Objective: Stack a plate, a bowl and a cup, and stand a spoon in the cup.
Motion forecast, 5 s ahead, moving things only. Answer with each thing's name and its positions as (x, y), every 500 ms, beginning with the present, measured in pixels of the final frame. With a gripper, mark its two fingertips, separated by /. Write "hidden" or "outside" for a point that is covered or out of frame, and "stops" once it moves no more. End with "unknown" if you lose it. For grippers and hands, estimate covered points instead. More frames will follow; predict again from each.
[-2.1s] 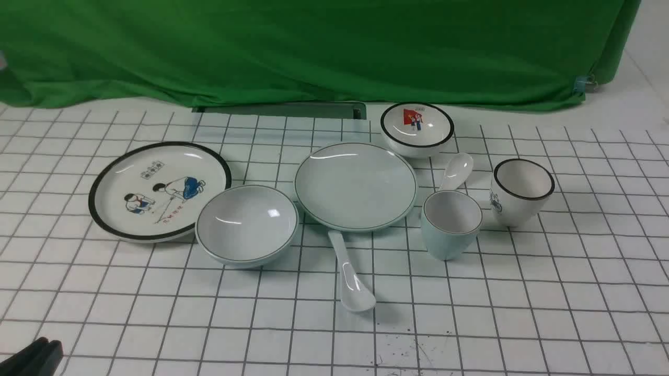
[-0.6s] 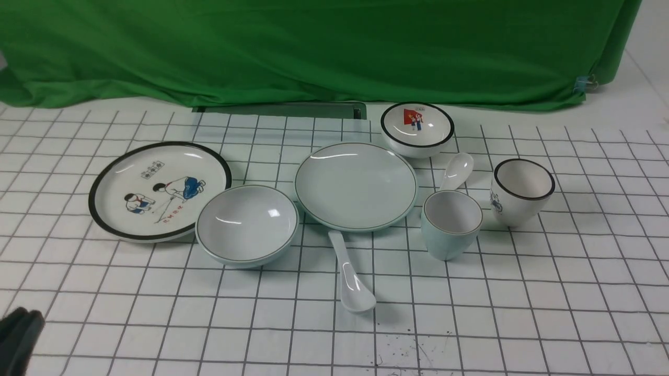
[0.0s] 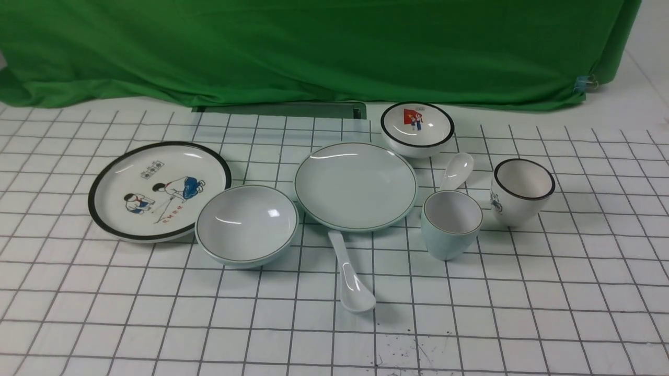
pale blue bowl: (247, 226) (247, 226) (247, 226) (245, 226) (240, 231) (239, 236) (315, 171) (362, 144) (365, 172) stops
robot's left gripper: outside outside (163, 200)/(172, 200) (195, 210)/(234, 217) (199, 230)/(237, 234) (189, 227)/(223, 234) (261, 162)/(263, 163) (322, 157)/(323, 157) (317, 147)/(346, 152) (264, 35)/(298, 41) (207, 181)/(235, 191)
robot's right gripper: outside outside (667, 340)/(668, 340) (560, 332)/(561, 332) (551, 331)/(552, 330) (548, 326)/(550, 325) (547, 325)/(550, 323) (545, 322)/(549, 319) (516, 295)/(535, 284) (457, 197)/(485, 187) (465, 196)/(470, 194)

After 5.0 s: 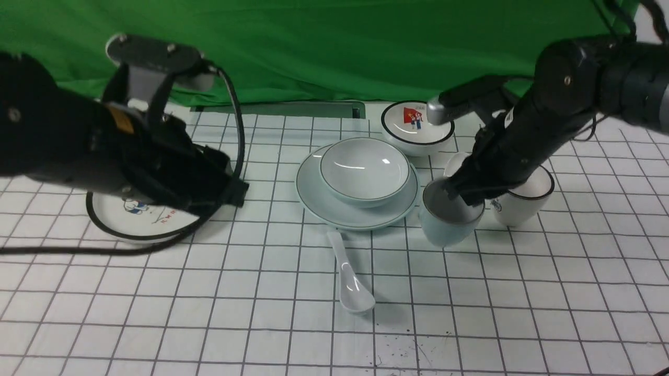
pale blue cup: (452, 212) (370, 139) (365, 159) stops
plain pale ceramic spoon: (351, 274) (351, 274) (351, 274) (351, 274) (339, 276) (327, 277) (342, 201) (362, 106) (370, 123) (373, 129) (373, 131)
robot's left gripper: (207, 181)/(235, 191) (222, 230)/(249, 238) (254, 259)/(280, 265) (304, 249)/(344, 260) (321, 249)/(356, 256) (333, 263)/(336, 263) (415, 67)/(417, 68) (370, 69)/(372, 70) (364, 98)/(381, 105) outside (73, 123)/(73, 123)
robot's right gripper: (465, 196)/(470, 194) (386, 124)/(390, 122) (377, 146)/(391, 139) (435, 89)/(459, 76) (574, 188)/(603, 172) (648, 277)/outside (611, 325)/(631, 312) (604, 321)/(623, 308) (613, 321)/(628, 311) outside outside

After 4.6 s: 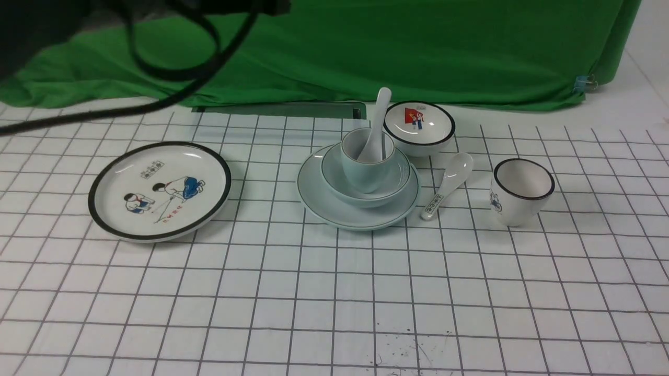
robot's left gripper: outside (28, 170)/(28, 170) (19, 284)/(19, 284) (23, 296)/(23, 296) (23, 297)/(23, 297) (23, 297)/(23, 297) (23, 297)/(23, 297) outside (30, 352)/(31, 352) (28, 346)/(28, 346) (28, 346)/(28, 346)

